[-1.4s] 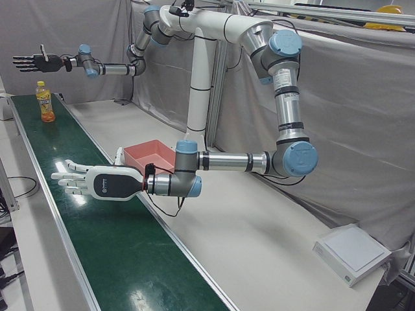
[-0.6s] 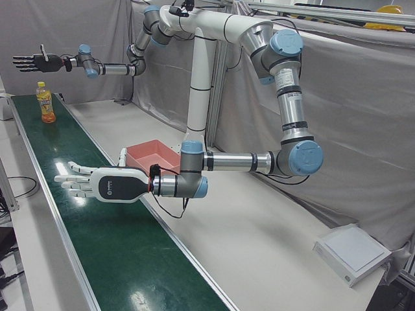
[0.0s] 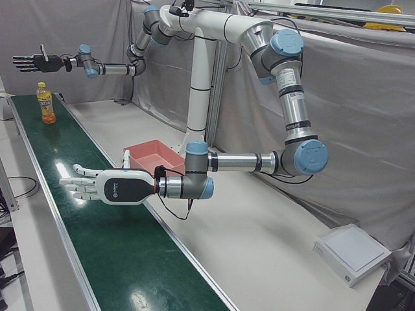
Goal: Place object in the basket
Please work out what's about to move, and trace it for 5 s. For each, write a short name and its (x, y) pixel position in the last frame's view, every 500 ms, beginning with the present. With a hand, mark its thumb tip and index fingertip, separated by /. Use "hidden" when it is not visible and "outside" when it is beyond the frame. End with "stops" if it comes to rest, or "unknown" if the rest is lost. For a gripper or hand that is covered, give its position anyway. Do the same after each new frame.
right robot hand: (128, 151)/(75, 166) (127, 152)/(74, 168) (126, 154)/(74, 169) (127, 156)/(74, 172) (128, 159)/(75, 176) stops

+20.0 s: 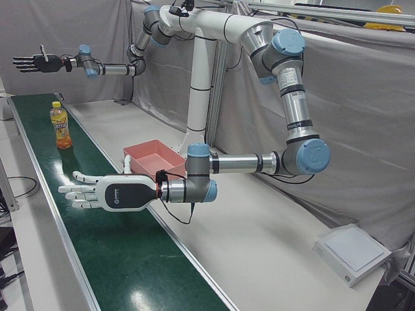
orange drink bottle with yellow cap: (60, 126) (61, 127) (61, 127) (62, 128) (63, 129) (63, 129) (64, 130) (64, 131) stops

